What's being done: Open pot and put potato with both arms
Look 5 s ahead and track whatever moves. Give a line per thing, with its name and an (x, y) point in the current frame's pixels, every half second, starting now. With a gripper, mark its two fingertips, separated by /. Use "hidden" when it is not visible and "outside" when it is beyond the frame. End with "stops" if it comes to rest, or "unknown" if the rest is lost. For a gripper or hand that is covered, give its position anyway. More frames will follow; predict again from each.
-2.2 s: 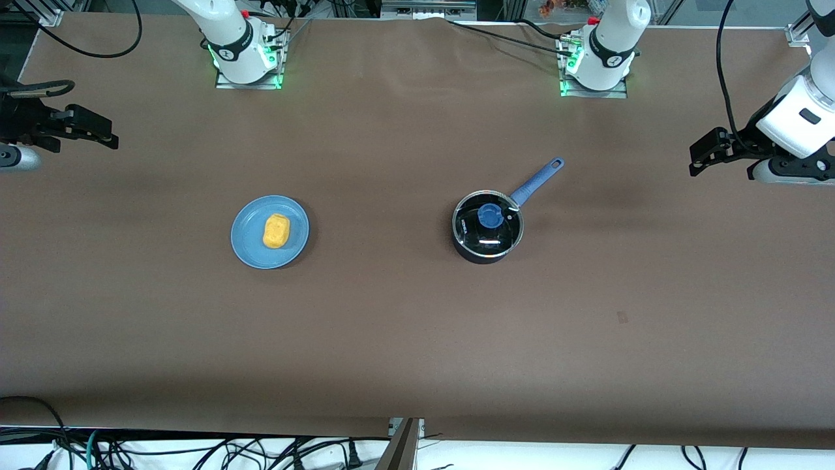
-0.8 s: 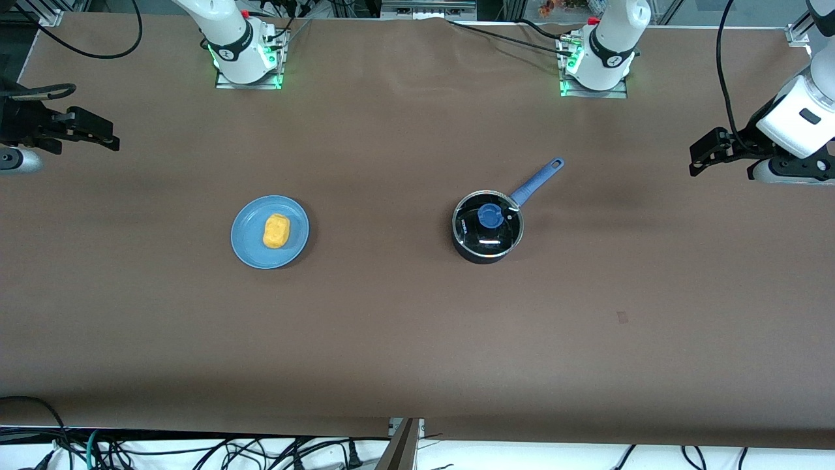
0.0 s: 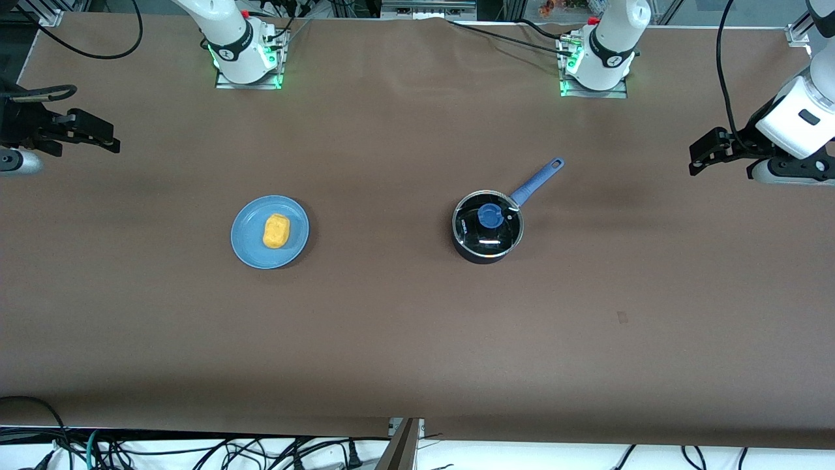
robot's left gripper: (692, 171)/(745, 173) (692, 170)/(744, 172) (691, 169)/(743, 172) (691, 170)/(743, 172) (691, 169)/(743, 172) (688, 170)/(740, 172) (685, 170)/(737, 173) (682, 169)/(735, 173) (674, 168)/(726, 173) (644, 186)/(691, 191) (634, 185)/(680, 188)
robot's right gripper: (63, 151)/(116, 148) (63, 151)/(116, 148) (63, 151)/(116, 148) (63, 151)/(117, 148) (63, 151)/(116, 148) (63, 151)/(116, 148) (63, 152)/(116, 148) (63, 152)/(116, 149) (64, 152)/(117, 149) (68, 157)/(120, 153) (90, 179)/(139, 176)

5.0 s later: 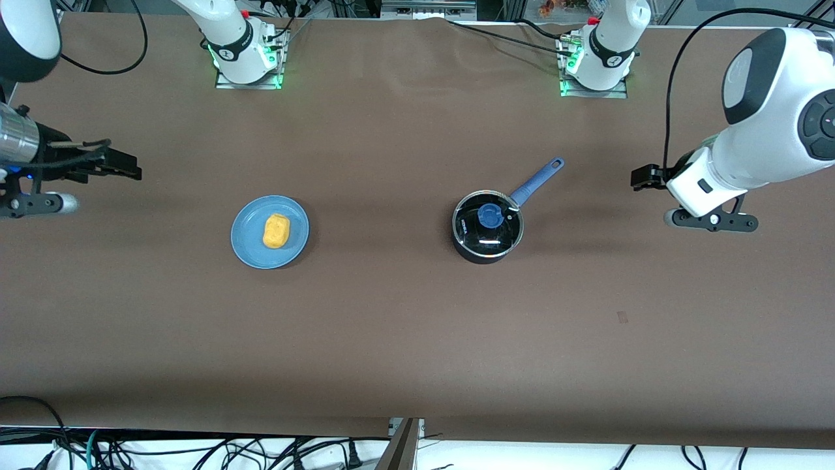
yellow potato: (277, 231) (277, 231) (277, 231) (277, 231) (277, 231) (276, 232) (275, 238) (287, 242) (334, 241) (426, 221) (471, 220)
glass lid with blue knob: (488, 222) (488, 222) (488, 222) (488, 222) (488, 222) (488, 222) (489, 220) (509, 220) (573, 221) (636, 239) (630, 260)
robot's left gripper: (637, 185)/(683, 189) (543, 173)/(585, 168) (485, 205)/(521, 194) (474, 218)/(508, 206) (472, 217)/(506, 207) (477, 216)/(498, 209) (477, 216)/(498, 210) (488, 202)/(511, 196) (571, 213)/(596, 211) (634, 229)/(658, 231) (625, 251)/(648, 254)
robot's right gripper: (88, 177)/(137, 175) (134, 206)/(179, 202) (191, 221)/(231, 222) (232, 228)/(267, 235) (255, 228)/(286, 239) (260, 224)/(286, 234) (264, 227)/(284, 235) (265, 239)/(285, 247) (325, 231)/(347, 239) (417, 212)/(439, 219) (467, 213)/(488, 219)

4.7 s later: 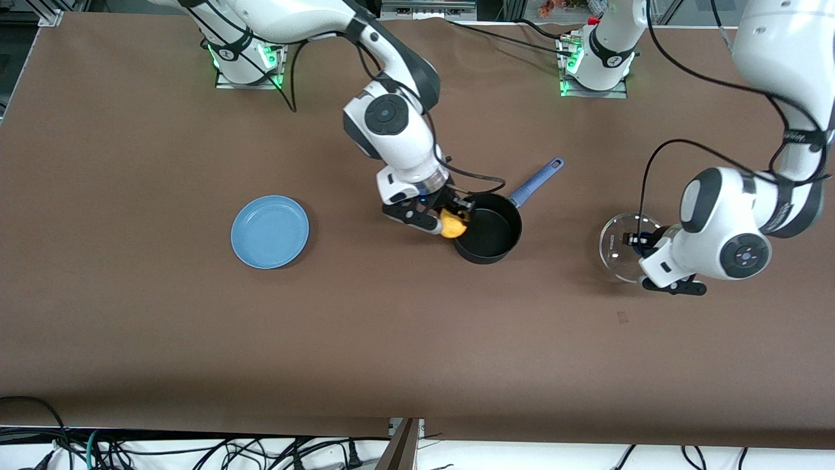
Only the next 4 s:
yellow potato: (451, 223) (480, 218) (487, 215) (493, 217) (493, 228) stops
glass lid with blue knob: (633, 247) (629, 266) stops
robot's left gripper: (629, 238)/(653, 240) (625, 257)/(647, 260) (620, 259)/(653, 263) (648, 245)/(687, 248) (671, 205)/(723, 212) (666, 184)/(716, 190) (665, 172)/(716, 177) (672, 176)/(723, 182) (678, 173)/(730, 179)
robot's right gripper: (444, 215)/(466, 222) (473, 212)/(494, 217) (479, 209)/(499, 214) (464, 209)/(496, 219) (405, 228)/(444, 233) (303, 237)/(347, 234) (168, 211)/(220, 207) (68, 156)/(126, 160) (61, 123)/(118, 127)

